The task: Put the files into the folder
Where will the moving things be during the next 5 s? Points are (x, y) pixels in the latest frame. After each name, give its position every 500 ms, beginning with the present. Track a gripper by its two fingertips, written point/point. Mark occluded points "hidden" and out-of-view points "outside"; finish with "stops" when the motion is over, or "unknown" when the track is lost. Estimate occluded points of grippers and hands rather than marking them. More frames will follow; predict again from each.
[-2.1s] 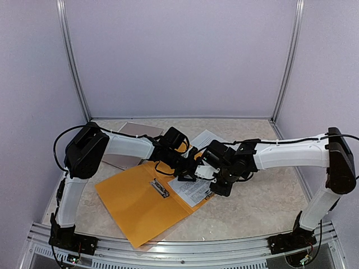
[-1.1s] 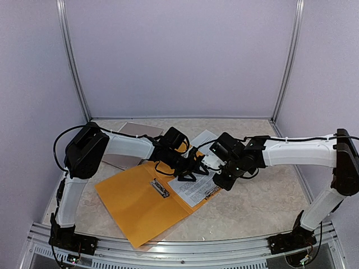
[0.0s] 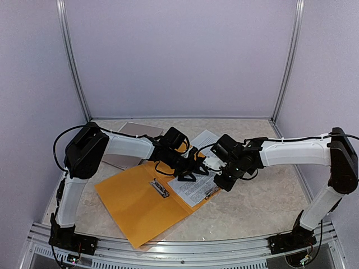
robot's left gripper: (195, 180)/(208, 174) (195, 180)/(208, 174) (195, 180)/(208, 175) (195, 180)/(208, 175) (194, 181)/(207, 175) (194, 180)/(207, 175) (195, 177)/(207, 172) (194, 177)/(207, 172) (195, 172)/(208, 168) (174, 167)/(192, 165) (146, 181)/(162, 180)
robot's right gripper: (217, 184)/(219, 181) (218, 183)/(219, 182) (220, 181)/(220, 181) (220, 181)/(220, 181) (220, 182)/(220, 182) (219, 184)/(219, 183) (219, 184)/(219, 184) (217, 186)/(218, 185) (215, 184)/(220, 180) (209, 178)/(218, 172) (200, 176)/(207, 170)

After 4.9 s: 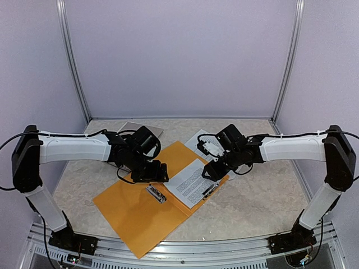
small densely printed sheet: (193, 183) (193, 183) (193, 183) (193, 183) (193, 183) (194, 184) (194, 185) (195, 186) (196, 186) stops
robot's left gripper: (150, 180)/(168, 180) (145, 179)/(155, 177) (145, 179)/(153, 177) (146, 178)/(154, 176) (147, 179)/(154, 177) (150, 182)/(155, 181) (153, 184)/(155, 183) (154, 184)/(154, 184) (155, 185)/(155, 185) stops
robot's right gripper: (202, 176)/(210, 170) (182, 192)/(187, 186) (162, 199)/(168, 192) (157, 200)/(163, 194) (161, 200)/(163, 199) (161, 200)/(163, 199) (162, 200)/(163, 199) (163, 200)/(164, 199) (164, 201)/(165, 200) stops

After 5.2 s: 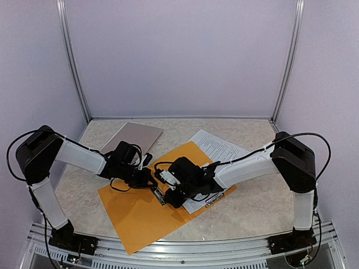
orange folder: (163, 194) (163, 194) (163, 194) (167, 196) (169, 197) (174, 200) stops
small densely printed sheet: (199, 188) (199, 188) (199, 188) (204, 190) (206, 192) (212, 199) stops
robot's left gripper: (156, 187)/(156, 187) (155, 187)/(155, 187) (156, 184)/(156, 184) (161, 185)/(161, 185) (167, 185)/(168, 184) (173, 196)/(175, 196) (178, 209)/(184, 211) (174, 208)/(184, 215) (154, 164)/(174, 164) (162, 143)/(179, 138) (173, 145)/(187, 139)
robot's right gripper: (167, 201)/(168, 200) (167, 201)/(168, 200) (167, 200)/(168, 199) (170, 201)/(174, 198) (170, 191)/(176, 185) (192, 186)/(199, 180) (199, 189)/(206, 184) (204, 188)/(213, 182) (221, 150)/(238, 146) (242, 141)/(257, 140) (239, 146)/(253, 147)

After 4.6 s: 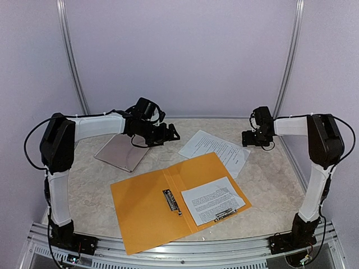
large printed sheet: (216, 152) (216, 152) (216, 153) (216, 153) (218, 145) (220, 134) (212, 128) (184, 136) (165, 159) (158, 177) (155, 189)
robot's left gripper: (164, 143)/(180, 138) (176, 145)/(188, 140) (178, 149)/(189, 144) (182, 151)/(191, 146) (181, 151)/(190, 146) (169, 149)/(180, 144) (157, 141)/(170, 135) (132, 131)/(149, 124) (105, 148)/(123, 140) (100, 156)/(121, 149) (106, 161)/(128, 156)
robot's right gripper: (242, 142)/(258, 142) (238, 148)/(253, 150) (236, 147)/(248, 149) (233, 148)/(241, 151) (237, 148)/(237, 148) (241, 119)/(241, 119) (216, 122)/(216, 122) (197, 124)/(197, 124) (183, 148)/(184, 148) (173, 177)/(175, 177) (171, 181)/(173, 182)

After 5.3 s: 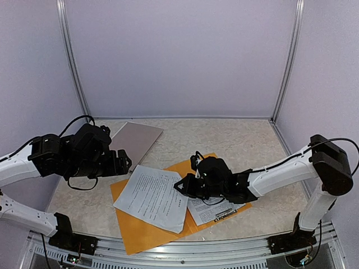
large printed sheet: (154, 197) (142, 199) (140, 204) (140, 205) (140, 205) (140, 205) (139, 205) (140, 207) (142, 209) (151, 209) (153, 209)
robot's left gripper: (109, 166)/(131, 163) (108, 175)/(131, 172) (111, 188)/(133, 184) (110, 202)/(132, 196) (108, 202)/(129, 195) (110, 203)/(132, 197) (110, 203)/(132, 197) (110, 203)/(133, 197) (111, 205)/(133, 199) (112, 205)/(135, 199) (113, 207)/(135, 202)
robot's right gripper: (174, 186)/(175, 187) (166, 185)/(173, 190) (156, 180)/(172, 182) (150, 189)/(163, 182) (156, 191)/(165, 186) (156, 194)/(162, 191) (156, 194)/(159, 193) (161, 199)/(161, 199) (163, 199)/(163, 198) (174, 199)/(175, 199) (174, 198)/(174, 198)

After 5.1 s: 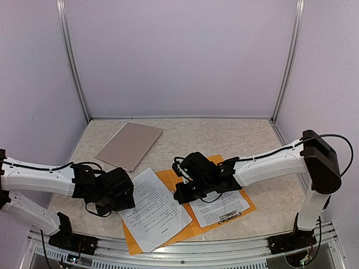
robot's left gripper: (111, 209)/(133, 203) (112, 210)/(133, 203) (116, 205)/(137, 198) (119, 201)/(140, 194) (119, 200)/(140, 194) (119, 199)/(140, 193) (120, 198)/(141, 192) stops
robot's right gripper: (174, 198)/(174, 198) (173, 201)/(173, 200) (171, 207)/(175, 206) (169, 208)/(173, 207) (169, 211)/(174, 209) (167, 209)/(172, 206) (170, 220)/(173, 218) (170, 218)/(173, 215) (169, 217)/(173, 215) (167, 216)/(171, 213) (163, 210)/(168, 207)

